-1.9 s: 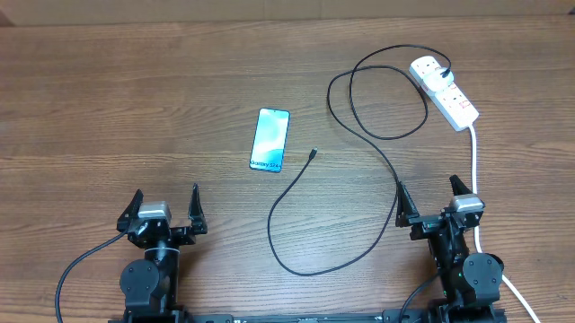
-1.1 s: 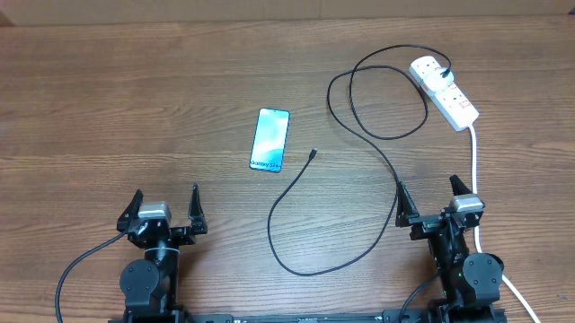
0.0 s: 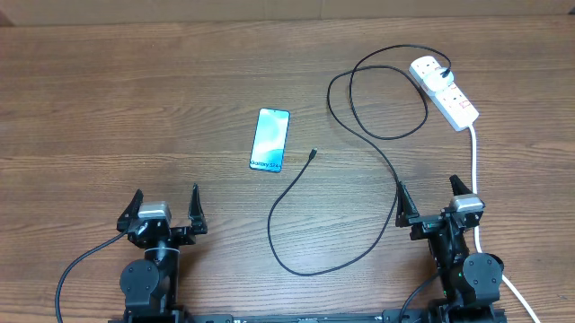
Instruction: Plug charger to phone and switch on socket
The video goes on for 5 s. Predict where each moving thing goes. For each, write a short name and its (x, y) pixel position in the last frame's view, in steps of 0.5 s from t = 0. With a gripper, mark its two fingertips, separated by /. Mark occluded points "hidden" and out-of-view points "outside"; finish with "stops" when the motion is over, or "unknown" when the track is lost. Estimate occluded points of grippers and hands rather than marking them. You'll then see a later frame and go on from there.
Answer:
robot's left gripper: (142, 192)/(191, 188) (142, 192)/(191, 188) (142, 192)/(191, 188) (149, 190)/(197, 189) (189, 190)/(201, 183) (171, 175)/(174, 184) (129, 165)/(157, 166) (141, 142)/(184, 121) (190, 114)/(227, 102) (189, 127)/(245, 123) (227, 131)/(276, 127)

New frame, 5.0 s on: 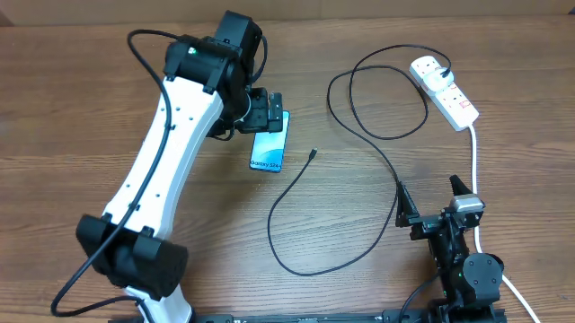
robot's left gripper: (227, 131)/(276, 127) (237, 130)/(283, 126) (244, 110)/(288, 112) (249, 112)/(292, 116) (251, 115)/(294, 120) (253, 128)/(293, 133) (252, 123)/(292, 126) (252, 124)/(292, 127) (253, 131)/(291, 135) stops

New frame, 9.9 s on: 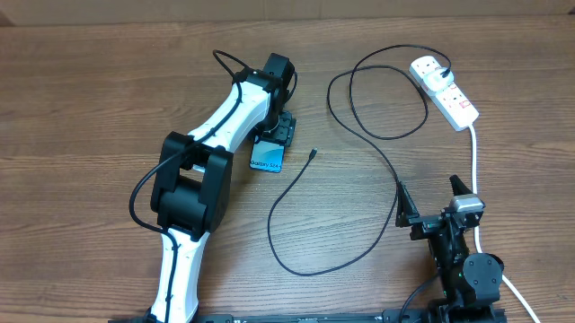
Galaxy smartphone: (270, 140) (270, 140) (270, 141) (272, 138) (286, 124) (287, 110) (288, 97) (283, 95) (281, 93) (281, 93) hidden
robot's left gripper: (255, 136)/(283, 142) (256, 136)/(283, 142) (256, 136)/(282, 142) (259, 137)/(284, 137) (276, 129)/(294, 114) (284, 113)/(290, 88) (287, 108)/(289, 80) (284, 106)/(285, 78) (280, 104)/(281, 76) (280, 104)/(281, 77) (288, 113)/(291, 85)
robot's right gripper: (403, 183)/(451, 176) (403, 183)/(451, 176) (403, 183)/(451, 176) (403, 183)/(451, 176) (403, 183)/(451, 176) (403, 183)/(451, 176) (403, 183)/(451, 176) (386, 199)/(421, 173) (395, 193)/(422, 172) (347, 137)/(369, 130) (294, 119)/(336, 120)

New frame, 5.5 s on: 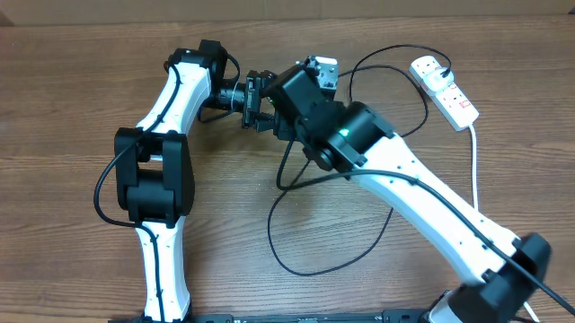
robot's left gripper: (295, 118)/(299, 90) (295, 118)/(299, 90) (294, 119)/(299, 91) (294, 119)/(299, 91) (294, 120)/(299, 91) (295, 118)/(299, 88) (296, 112)/(298, 94) (296, 105)/(297, 99) (295, 101)/(295, 100) (295, 98)/(295, 98) (274, 107)/(274, 107)
robot's right gripper: (287, 112)/(319, 115) (293, 114)/(312, 116) (296, 112)/(307, 113) (299, 112)/(303, 112) (303, 113)/(303, 113) (304, 112)/(304, 112) (302, 111)/(302, 111) (302, 110)/(302, 110) (300, 109)/(300, 112) (293, 103)/(322, 135) (288, 136)/(337, 144)

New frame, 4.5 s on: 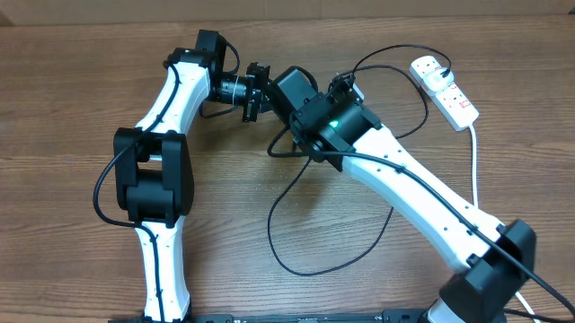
Galaxy smartphone: hidden hidden (217, 103) (211, 107) (206, 111) (204, 113) (204, 113) (204, 113) (204, 113) (229, 83) (261, 55)
robot's left gripper: (295, 98)/(295, 98) (274, 107)/(274, 107) (212, 101)/(212, 101) (198, 105)/(198, 105) (198, 106)/(198, 106) (198, 106)/(198, 106) (198, 106)/(198, 106) (198, 106)/(198, 106) (198, 106)/(198, 106) (221, 85)/(221, 85) (260, 48)/(260, 48)
robot's right gripper: (293, 103)/(322, 135) (288, 136)/(337, 144) (288, 140)/(336, 146) (317, 138)/(336, 144) (309, 153)/(322, 158) (309, 156)/(321, 160) (309, 163)/(315, 165) (309, 161)/(314, 163) (309, 160)/(311, 161) (302, 157)/(302, 157) (266, 146)/(266, 146)

